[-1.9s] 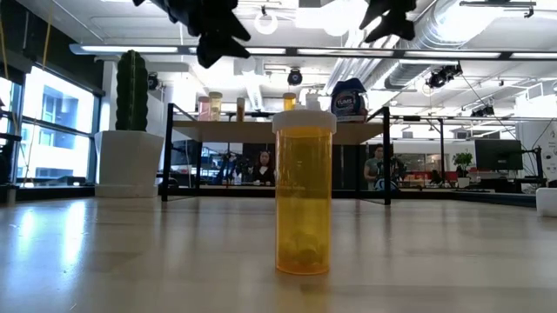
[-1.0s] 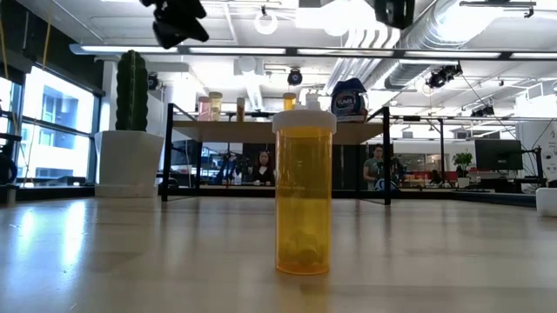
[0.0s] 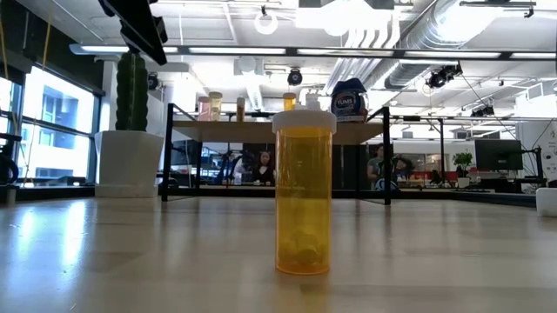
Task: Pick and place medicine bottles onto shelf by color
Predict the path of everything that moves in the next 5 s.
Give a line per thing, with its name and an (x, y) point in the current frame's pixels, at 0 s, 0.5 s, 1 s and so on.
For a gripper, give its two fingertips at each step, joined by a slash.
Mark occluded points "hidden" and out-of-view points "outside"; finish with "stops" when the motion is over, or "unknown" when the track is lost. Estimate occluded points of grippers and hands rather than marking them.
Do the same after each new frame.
orange pill bottle with white cap: (304, 192) (304, 192) (304, 192) (308, 192) (311, 192) (292, 167) (260, 126) (265, 94) (282, 81) (280, 52) (279, 53)
robot's left gripper: (163, 63)/(158, 49) (164, 63)/(158, 49) (164, 63)/(158, 49) (164, 63)/(158, 49) (164, 63)/(158, 49) (165, 64)/(159, 50) (167, 65)/(164, 51) (178, 68)/(178, 58) (204, 65)/(207, 57) (214, 59)/(219, 51) (212, 62)/(217, 54)
robot's right gripper: outside outside (314, 23)/(289, 61) (314, 86)/(284, 115) (328, 155)/(295, 170) (316, 158)/(301, 167) (259, 103)/(258, 117) (263, 73)/(265, 84) (282, 77)/(283, 84) (278, 42)/(280, 47) (274, 40)/(277, 43)

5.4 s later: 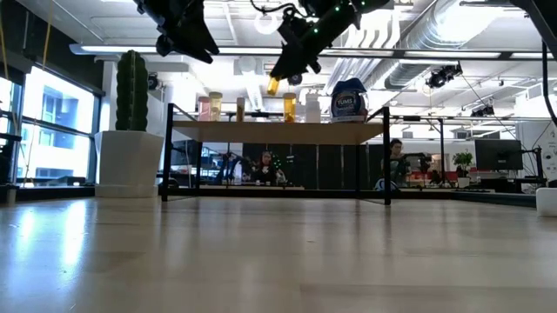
orange pill bottle with white cap: (276, 82) (272, 66) (271, 103) (272, 113) stops
robot's right gripper: (272, 76)/(275, 78) (268, 59)/(271, 62) (267, 93)/(270, 96) (267, 108)/(271, 110) (270, 111)/(273, 114) (265, 107)/(270, 111) (265, 96)/(270, 100) (270, 68)/(275, 74) (286, 35)/(292, 43) (308, 35)/(312, 42) (353, 31)/(356, 38)

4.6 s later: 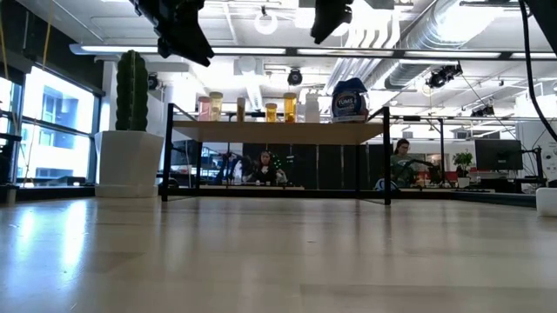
white medicine bottle: (551, 202) (551, 202) (551, 202) (551, 202) (551, 202) (551, 202) (551, 202) (531, 192) (467, 149) (379, 75) (309, 17)
robot's left gripper: (209, 65)/(212, 58) (209, 65)/(212, 58) (209, 65)/(212, 58) (208, 65)/(212, 58) (200, 72)/(204, 66) (200, 72)/(204, 66) (201, 72)/(204, 66) (201, 71)/(205, 65) (204, 65)/(205, 55) (204, 58)/(204, 43) (223, 37)/(222, 11)
robot's right gripper: (313, 37)/(317, 43) (367, 30)/(369, 38) (438, 60)/(444, 68) (492, 114)/(500, 120) (514, 143)/(528, 149) (540, 169)/(555, 172) (554, 201)/outside outside (424, 149)/(434, 158) (344, 68)/(352, 84) (293, 2)/(298, 19)

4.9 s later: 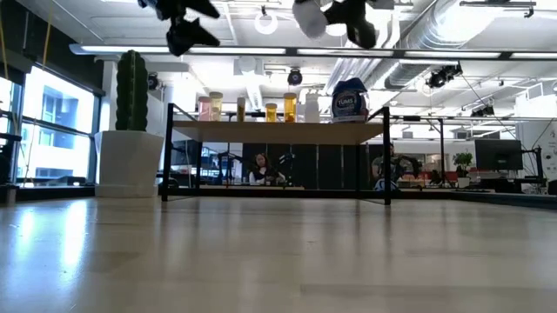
white medicine bottle: (309, 17) hidden hidden hidden hidden hidden (248, 18) (247, 13) (245, 7) (244, 2) (244, 1)
robot's left gripper: (217, 45)/(217, 20) (241, 1)/outside outside outside outside outside (248, 34)/(247, 21) (223, 62)/(216, 60) (233, 36)/(223, 46) (252, 2)/(244, 16) outside/(247, 11)
robot's right gripper: (299, 11)/(305, 28) outside outside outside outside outside outside outside/(281, 25) (263, 1)/(272, 35) outside/(269, 23) outside/(260, 8)

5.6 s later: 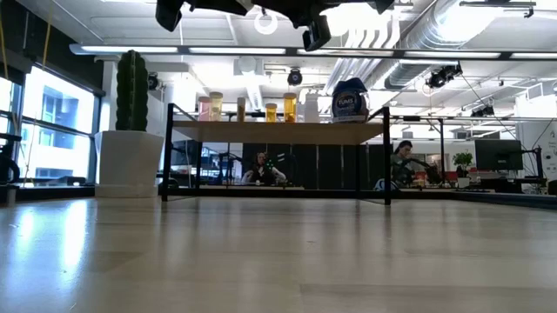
white medicine bottle: (244, 0) (244, 0) (249, 3) (262, 28) (266, 41) (261, 32) (253, 13) (253, 1) (253, 1) (253, 1) (248, 4)
robot's left gripper: outside/(247, 12) outside/(247, 13) (248, 6)/(242, 21) (243, 25)/(247, 24) (237, 29)/(243, 18) (239, 12)/outside outside outside (247, 1)/outside outside outside
robot's right gripper: outside outside outside/(252, 5) (259, 23)/(263, 41) (265, 40)/(269, 57) (261, 28)/(265, 47) (253, 14)/(256, 32) outside/(249, 8) stops

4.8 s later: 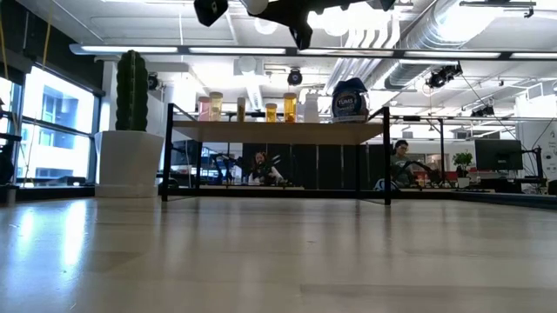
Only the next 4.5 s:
white medicine bottle: (252, 1) (241, 9) (231, 22) (230, 42) (241, 70) (250, 95) (251, 106) stops
robot's left gripper: outside (243, 2)/outside (226, 20)/(225, 13) (233, 39)/(235, 35) (242, 70)/(246, 66) (250, 93)/(254, 89) (250, 100)/(254, 96) (250, 100)/(254, 96) (248, 93)/(253, 89) (235, 51)/(240, 44)
robot's right gripper: outside/(249, 9) outside/(251, 15) outside/(272, 7) outside/(285, 5) (288, 7)/(296, 26) (294, 22)/(304, 39) (294, 23)/(302, 40) (294, 24)/(303, 40) (294, 24)/(303, 41) (291, 12)/(299, 32)

